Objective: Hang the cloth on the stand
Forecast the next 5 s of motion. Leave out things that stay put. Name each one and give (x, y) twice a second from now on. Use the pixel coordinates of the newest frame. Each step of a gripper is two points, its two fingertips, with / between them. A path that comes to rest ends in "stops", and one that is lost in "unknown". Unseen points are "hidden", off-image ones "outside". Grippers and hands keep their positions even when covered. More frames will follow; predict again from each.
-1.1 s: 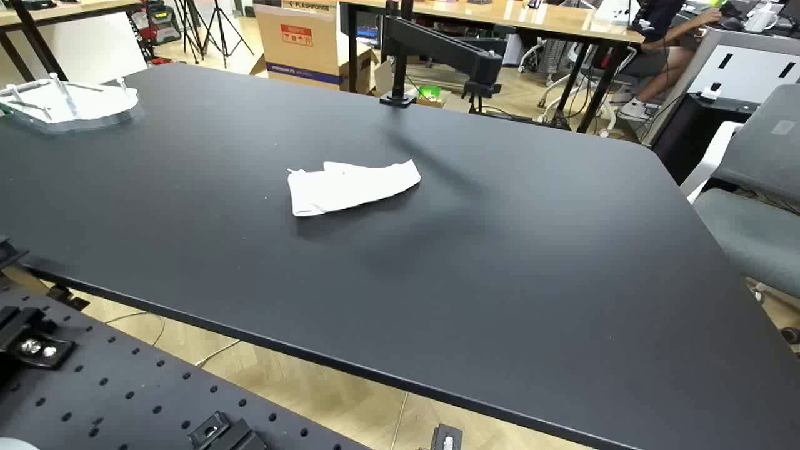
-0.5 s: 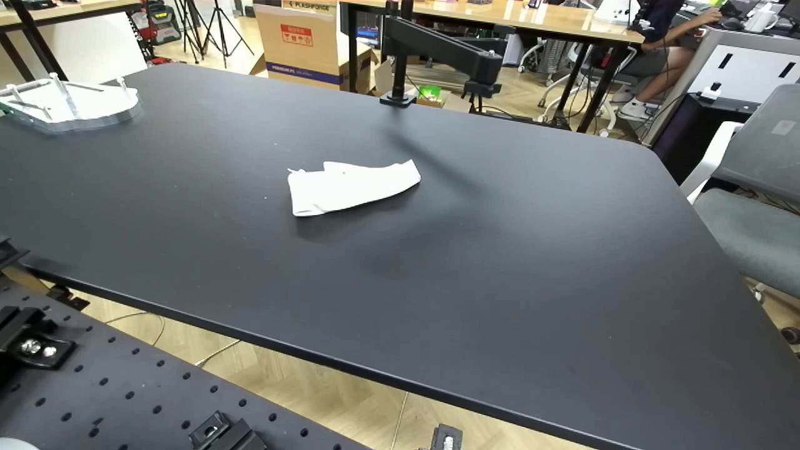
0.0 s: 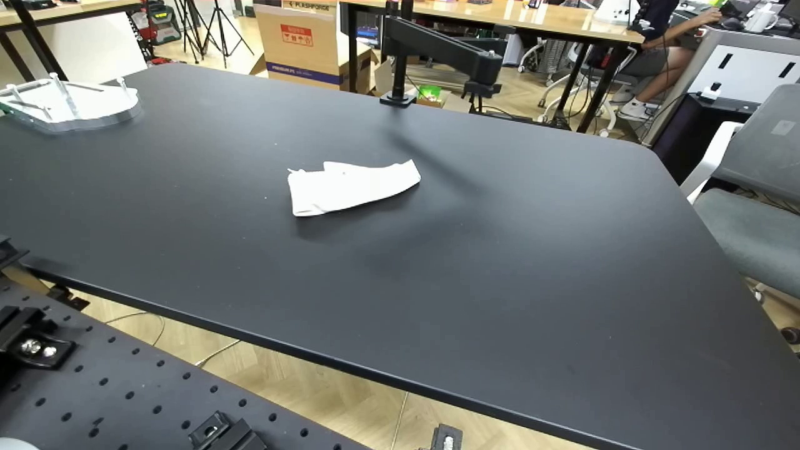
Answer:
white cloth: (351, 186) (351, 186) (351, 186) (351, 186) (351, 186) (351, 186) (351, 186) (350, 185) (344, 180) (322, 140) (339, 53)
black two-finger robot gripper: outside outside (275, 70)/(336, 75) (273, 89)/(332, 98) (278, 116)/(332, 130) (290, 156)/(337, 175) (306, 174)/(346, 194) (320, 174)/(348, 189) (328, 172)/(336, 178) (316, 121)/(323, 127) (328, 46)/(332, 51)

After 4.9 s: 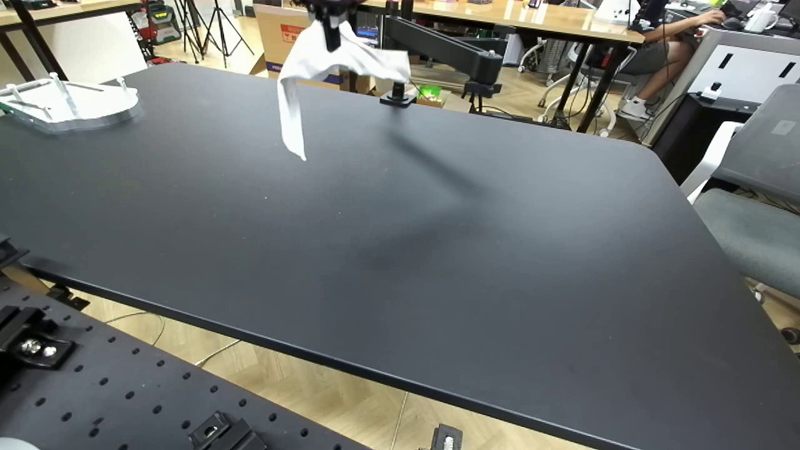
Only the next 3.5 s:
white cloth: (329, 67) (367, 15) (406, 15) (444, 19) (472, 27) (472, 43) (466, 64) (467, 64)
black two-finger robot gripper: (328, 46)/(332, 51) outside outside outside outside (487, 10)/(496, 16) (464, 15)/(496, 35) outside

